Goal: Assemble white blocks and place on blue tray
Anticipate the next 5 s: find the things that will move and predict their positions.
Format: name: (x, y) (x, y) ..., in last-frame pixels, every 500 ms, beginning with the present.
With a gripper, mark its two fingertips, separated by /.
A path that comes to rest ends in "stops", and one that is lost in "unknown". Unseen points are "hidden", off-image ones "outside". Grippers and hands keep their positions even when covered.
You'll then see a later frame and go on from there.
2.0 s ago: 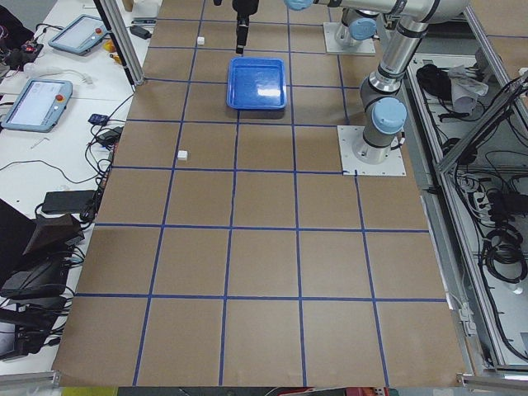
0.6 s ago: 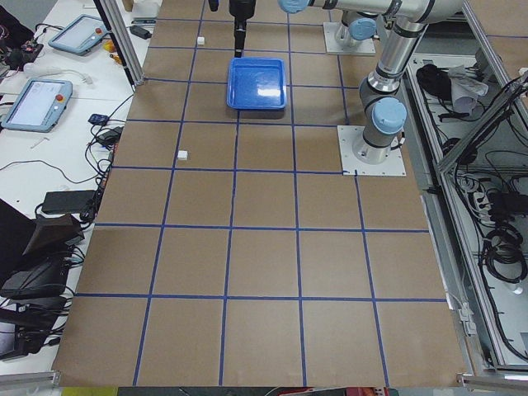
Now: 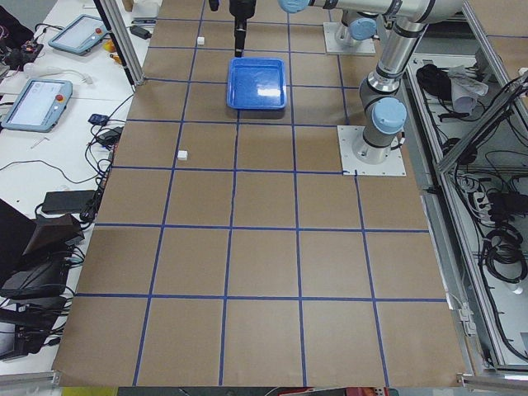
robot's left gripper: (238, 59)/(238, 41) (239, 60)/(240, 43) (237, 59)/(239, 43) (230, 74)/(231, 57) (208, 107)/(209, 90) (201, 137)/(200, 120) (191, 151)/(193, 134) (183, 159)/(185, 142) (184, 163)/(187, 146) (183, 162)/(186, 149) (182, 159)/(184, 152)
robot's right gripper: outside outside outside outside outside outside (230, 3)/outside (220, 12)/(207, 5) (214, 20)/(201, 15) (211, 25)/(197, 21) (209, 31)/(193, 27)

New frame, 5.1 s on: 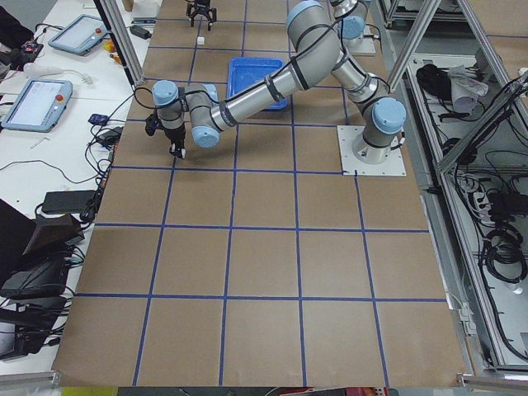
small white block: (181, 153) (193, 130) (206, 106) (219, 84) (241, 75) (250, 80) (252, 83) (254, 86) stops
small white block: (200, 40) hidden hidden hidden (200, 40) (200, 40) (200, 38) (199, 36) (207, 35) (220, 36) (230, 36)
robot's left gripper: (181, 158)/(183, 151) (183, 142)/(184, 135) (200, 111)/(200, 104) (224, 82)/(224, 77) (241, 79)/(240, 73) (250, 84)/(250, 79) (253, 87)/(253, 82) (255, 90)/(254, 85) (255, 91)/(254, 84) (254, 91)/(253, 78) (246, 96)/(245, 82)
robot's right gripper: (209, 33)/(193, 29) (209, 39)/(193, 37) (212, 39)/(196, 38) (210, 40)/(194, 39) (209, 40)/(194, 40) (209, 41)/(194, 41) (206, 43)/(197, 43) (204, 39)/(197, 39) (207, 31)/(201, 31) (223, 34)/(216, 35) (239, 40)/(232, 41)

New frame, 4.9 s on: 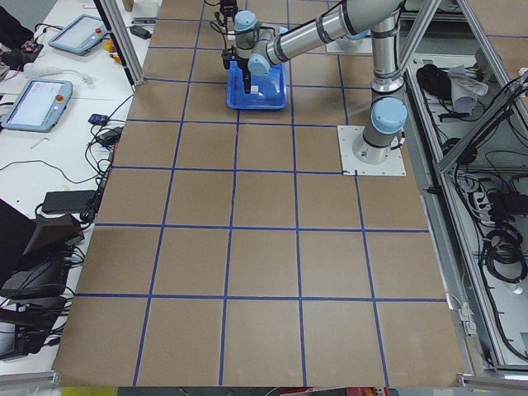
robot's left gripper: (248, 94)/(246, 79) (250, 98)/(248, 85) (252, 97)/(252, 92) stops
robot's right gripper: (235, 37)/(228, 38) (248, 53)/(241, 53) (255, 66)/(248, 66) (257, 75)/(250, 74) (257, 79)/(250, 78) (257, 82)/(250, 81) (256, 83)/(249, 82) (256, 84)/(249, 84) stops

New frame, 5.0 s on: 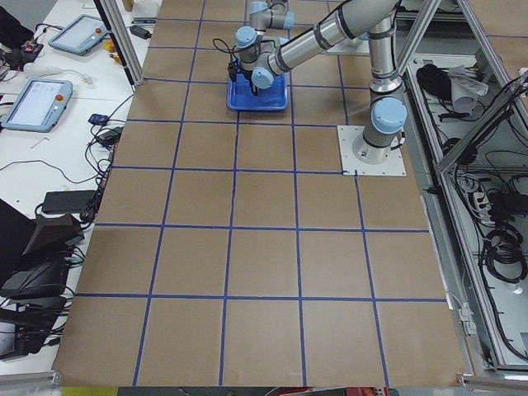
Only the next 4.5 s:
robot's left gripper: (256, 96)/(256, 94) (256, 96)/(256, 94) (255, 95)/(254, 93) (251, 93)/(250, 91) (245, 94)/(245, 91) (243, 82)/(242, 79) (241, 66)/(241, 63) (237, 70)/(236, 58) (235, 71)/(234, 54) (237, 67)/(236, 50)
robot's right gripper: (258, 88)/(251, 87) (262, 85)/(245, 83) (258, 81)/(240, 78) (249, 69)/(232, 65) (239, 37)/(226, 32) (243, 8)/outside outside outside outside outside

